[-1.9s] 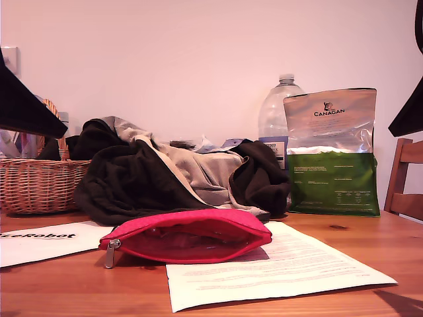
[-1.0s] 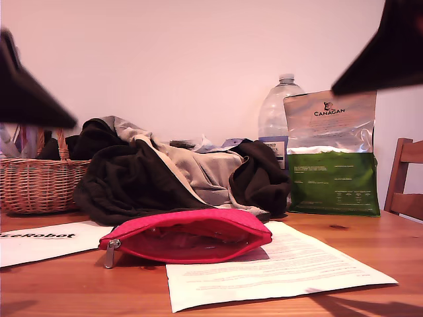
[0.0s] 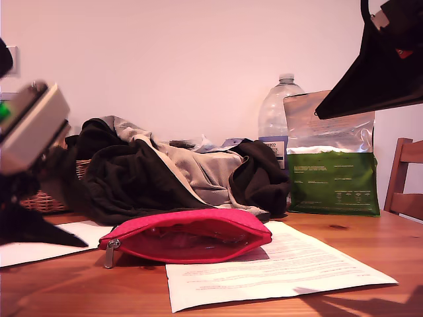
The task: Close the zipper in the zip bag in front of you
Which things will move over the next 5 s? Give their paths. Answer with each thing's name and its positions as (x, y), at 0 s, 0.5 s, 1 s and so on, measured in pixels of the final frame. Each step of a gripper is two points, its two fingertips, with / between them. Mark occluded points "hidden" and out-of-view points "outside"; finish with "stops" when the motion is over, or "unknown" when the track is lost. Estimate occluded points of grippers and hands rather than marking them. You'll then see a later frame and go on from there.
pink zip pouch: (189, 236) (190, 235) (193, 234) (192, 224) (198, 215) (204, 212) (209, 210) (213, 208) (213, 208) (214, 208) (222, 209)
printed sheet of paper: (256, 265) (256, 265) (256, 265) (255, 266) (270, 267) (280, 269) (287, 270) (293, 272) (295, 272) (295, 272) (302, 275)
robot's left gripper: (97, 221)/(87, 243) (110, 237)/(101, 259) (119, 240)/(116, 247) (120, 230)/(118, 235) (120, 224)/(118, 229) (146, 196)/(145, 200) (144, 197)/(143, 201) (146, 197)/(145, 200) stops
robot's right gripper: (317, 112)/(318, 112) (317, 112)/(318, 112) (316, 111)/(317, 111) (285, 98)/(285, 99) (216, 137)/(221, 141) (154, 178)/(166, 189) (138, 189)/(153, 202) (133, 193)/(147, 204) (132, 187)/(140, 194) (133, 190)/(134, 191) (137, 185)/(138, 185)

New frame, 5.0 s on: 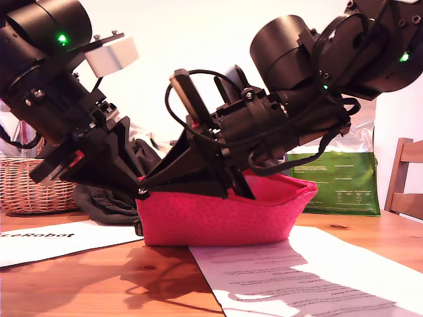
pink zip pouch: (222, 209) (224, 206) (224, 202) (223, 200) (222, 201) (225, 197) (232, 184) (235, 181) (232, 193) (229, 204) (224, 209)
printed sheet of paper: (302, 275) (301, 277) (299, 278) (296, 279) (296, 279) (296, 279) (295, 278) (294, 278) (291, 278) stops
robot's left gripper: (147, 195)/(146, 198) (147, 193)/(146, 196) (147, 187)/(146, 190) (148, 177)/(147, 180) (147, 177)/(147, 180) (146, 185)/(146, 188) (145, 187)/(144, 190) (145, 187)/(145, 190) (144, 188)/(144, 190) (140, 190)/(140, 192) (139, 192)/(139, 194)
robot's right gripper: (137, 185)/(138, 185) (149, 176)/(149, 177) (146, 163)/(146, 164) (142, 153)/(143, 154) (143, 155)/(143, 156) (147, 172)/(148, 173) (136, 169)/(141, 176) (158, 191)/(163, 188) (158, 201)/(166, 191) (176, 31)/(185, 36) (192, 66)/(202, 72)

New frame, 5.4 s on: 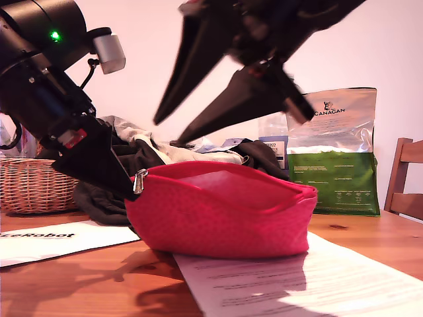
pink zip pouch: (220, 209) (216, 204) (213, 199) (211, 199) (207, 199) (205, 199) (205, 199) (205, 199) (215, 199) (218, 199) (220, 199)
printed sheet of paper: (291, 276) (296, 274) (302, 271) (302, 271) (301, 271) (301, 270) (300, 270) (299, 269) (305, 269) stops
robot's left gripper: (136, 199)/(137, 200) (144, 186)/(146, 185) (152, 173)/(153, 171) (150, 170)/(152, 169) (146, 170)/(148, 168) (146, 172)/(147, 170) (140, 177)/(141, 176) (139, 178)/(139, 178) (147, 182)/(147, 183) (148, 180)/(148, 181) (152, 180)/(152, 182)
robot's right gripper: (153, 123)/(173, 139) (145, 162)/(166, 175) (160, 149)/(173, 157) (153, 176)/(154, 176) (133, 145)/(133, 145) (142, 125)/(142, 125) (140, 134)/(143, 135) (129, 137)/(134, 130) (139, 142)/(143, 133) (143, 147)/(145, 137) (168, 172)/(170, 157)

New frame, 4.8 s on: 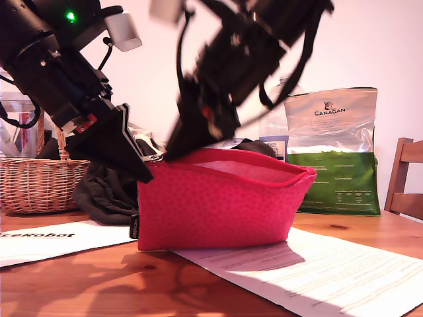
pink zip pouch: (219, 199) (221, 199) (225, 199) (228, 199) (230, 199) (234, 199) (239, 199) stops
robot's left gripper: (152, 180)/(152, 181) (153, 179)/(153, 180) (153, 177)/(153, 183) (141, 184)/(141, 186) (139, 179)/(141, 177) (156, 169)/(156, 169) (160, 179)/(160, 179) (165, 189)/(165, 188) (177, 182)/(177, 182) (186, 163)/(186, 163) (188, 149)/(188, 149)
robot's right gripper: (162, 158)/(164, 147) (168, 170)/(170, 158) (173, 166)/(174, 165) (176, 167)/(176, 166) (178, 167)/(178, 165) (178, 167)/(179, 165) (184, 167)/(184, 166) (183, 166)/(184, 165) (183, 166)/(183, 165) (187, 164)/(187, 163) (187, 164)/(188, 163)

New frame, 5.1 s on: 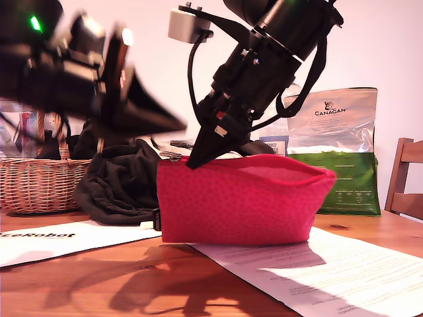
robot's left gripper: (189, 132)/(189, 132) (174, 131)/(174, 131) (149, 156)/(149, 156) (155, 159)/(155, 159) (161, 158)/(162, 158) (186, 134)/(186, 134) (154, 158)/(154, 158) (157, 157)/(158, 157) (164, 143)/(164, 143) (160, 161)/(160, 161) (178, 150)/(178, 150)

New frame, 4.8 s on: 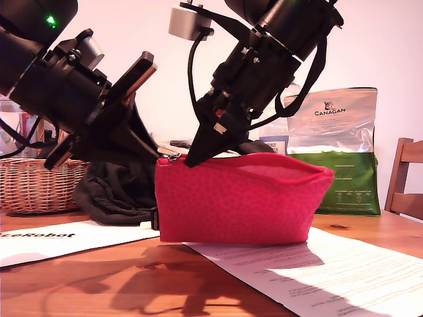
pink zip pouch: (238, 198) (238, 198) (240, 200) (241, 200) (240, 200) (241, 201) (244, 200) (241, 192) (236, 181) (231, 171) (214, 98)
robot's left gripper: (166, 164)/(166, 164) (190, 144)/(190, 144) (180, 120)/(180, 120) (159, 161)/(164, 166) (162, 180)/(166, 187) (175, 176)/(176, 178) (178, 177)/(179, 179) (178, 180)/(179, 182) (178, 183)/(179, 184) (184, 138)/(186, 138) (171, 32)/(173, 31)
robot's right gripper: (184, 165)/(184, 164) (184, 165)/(184, 164) (185, 167)/(185, 166) (185, 167)/(186, 166) (184, 167)/(185, 166) (187, 169)/(187, 168) (201, 177)/(203, 168) (210, 188)/(211, 178) (204, 142)/(213, 143) (200, 138)/(215, 144) (203, 29)/(215, 41)

